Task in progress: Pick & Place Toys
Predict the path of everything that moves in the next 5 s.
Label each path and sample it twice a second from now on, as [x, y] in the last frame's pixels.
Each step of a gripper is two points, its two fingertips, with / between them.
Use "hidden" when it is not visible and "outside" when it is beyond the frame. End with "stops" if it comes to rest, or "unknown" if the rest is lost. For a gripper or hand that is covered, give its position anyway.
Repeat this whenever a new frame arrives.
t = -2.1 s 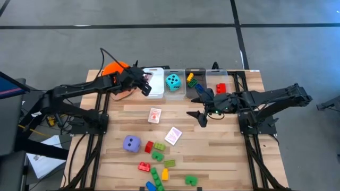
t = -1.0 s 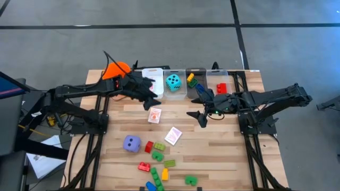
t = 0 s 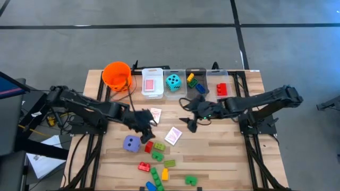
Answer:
red sloped block: [149, 147] [149, 147] [149, 147] [149, 147] [149, 147] [149, 147] [150, 150] [152, 148] [154, 134] [159, 107] [169, 88]
robot's left gripper: [152, 129]/[156, 136] [151, 145]/[158, 151] [147, 145]/[155, 149] [145, 142]/[154, 146] [145, 143]/[153, 147] [146, 146]/[154, 150] [148, 148]/[152, 150] [148, 149]/[151, 151] [155, 133]/[158, 135] [156, 109]/[159, 110] [166, 87]/[167, 88]
robot's right gripper: [179, 120]/[183, 108] [178, 130]/[179, 118] [184, 136]/[181, 123] [181, 132]/[180, 120] [181, 130]/[180, 118] [181, 131]/[181, 118] [181, 131]/[181, 118] [181, 131]/[181, 118] [181, 130]/[181, 117] [192, 108]/[195, 94] [194, 108]/[196, 94]

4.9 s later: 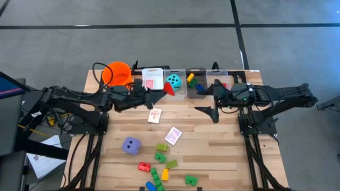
red sloped block: [169, 89] [171, 83] [179, 84] [184, 85] [185, 86] [185, 87] [184, 86] [184, 86] [194, 79] [202, 72] [200, 77]
robot's left gripper: [166, 90]/[167, 91] [168, 85]/[169, 86] [178, 87]/[178, 88] [181, 88]/[181, 89] stops
robot's right gripper: [195, 108]/[197, 94] [183, 102]/[188, 88] [183, 96]/[189, 83] [183, 95]/[189, 82] [179, 94]/[185, 81] [174, 91]/[182, 78] [175, 89]/[182, 79] [178, 89]/[182, 82] [186, 80]/[191, 75] [200, 73]/[205, 69] [196, 78]/[200, 74]

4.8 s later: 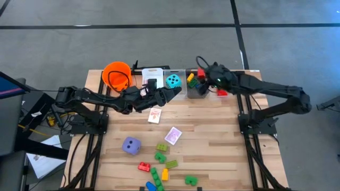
red sloped block: [201, 73] [199, 82] [197, 86] [194, 89] stops
robot's left gripper: [182, 88]/[182, 89] [182, 92]/[182, 93] [182, 91]/[182, 92] [183, 101]/[182, 103] [182, 128]/[181, 132] [167, 151]/[162, 159] [165, 141]/[160, 154] [165, 152]/[161, 163] [164, 158]/[159, 169] [161, 155]/[156, 164] [158, 154]/[153, 162]
robot's right gripper: [197, 77]/[202, 73] [197, 83]/[203, 78] [194, 90]/[199, 84] [186, 120]/[186, 109] [176, 144]/[176, 134] [171, 140]/[177, 130] [179, 141]/[184, 130] [183, 144]/[188, 133] stops

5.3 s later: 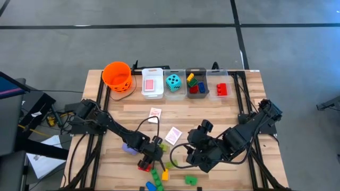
green arch block: hidden hidden [167, 100] [169, 96] [171, 92] [173, 88] [174, 88] [175, 88] [175, 88] [175, 92] [175, 97]
robot's left gripper: [158, 154]/[155, 159] [170, 139]/[169, 146] [176, 102]/[176, 109] [168, 88]/[166, 93] [168, 81]/[164, 86] [177, 82]/[175, 86] [178, 81]/[175, 86] [178, 81]/[176, 86] [178, 81]/[176, 85] [178, 85]/[174, 89] [181, 91]/[177, 96]
robot's right gripper: [183, 144]/[188, 133] [184, 142]/[189, 130] [194, 120]/[202, 109] [192, 109]/[202, 99] [186, 104]/[196, 94] [183, 101]/[193, 90] [177, 105]/[185, 92] [173, 104]/[181, 91] [174, 101]/[183, 89] [168, 104]/[175, 93] [169, 107]/[176, 96]

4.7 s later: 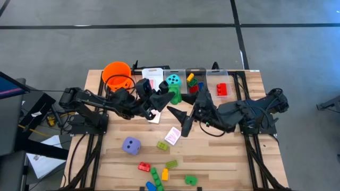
green arch block: [175, 94] [176, 99] [175, 99] [174, 100] [176, 100] [182, 97] [208, 83] [222, 70] [224, 75] [217, 78] [212, 80]
robot's left gripper: [179, 87]/[175, 93] [181, 93]/[177, 99] [178, 95]/[176, 102] [179, 97]/[177, 104] [179, 97]/[177, 105] [171, 82]/[170, 93] [150, 76]/[149, 86] [153, 79]/[153, 89] [151, 64]/[154, 72] [155, 69]/[157, 74] [158, 100]/[158, 109]
robot's right gripper: [168, 106]/[175, 94] [170, 108]/[177, 98] [170, 107]/[177, 97] [169, 106]/[176, 97] [169, 105]/[173, 98] [175, 102]/[181, 96] [203, 85]/[209, 83] [225, 73]/[231, 71] [220, 79]/[225, 78] [213, 80]/[220, 79] [200, 93]/[205, 89]

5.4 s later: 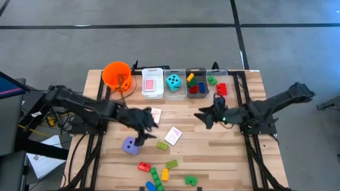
lime green brick: [163, 146] [163, 146] [163, 146] [163, 146] [163, 146] [163, 147] [162, 127] [156, 112] [155, 117] [158, 127] [158, 128]
robot's left gripper: [159, 128]/[157, 137] [159, 141]/[156, 150] [158, 137]/[156, 148] [162, 139]/[160, 150] [161, 145]/[159, 152] [161, 147]/[161, 151] [161, 129]/[162, 133] [153, 109]/[153, 111] [154, 120]/[151, 120] [156, 131]/[153, 132] [156, 131]/[154, 131]
robot's right gripper: [194, 114]/[198, 110] [191, 127]/[195, 122] [191, 127]/[195, 122] [191, 126]/[195, 122] [190, 124]/[195, 120] [188, 124]/[192, 118] [186, 119]/[187, 111] [184, 117]/[186, 105] [168, 130]/[169, 116] [159, 133]/[159, 119] [159, 135]/[159, 121]

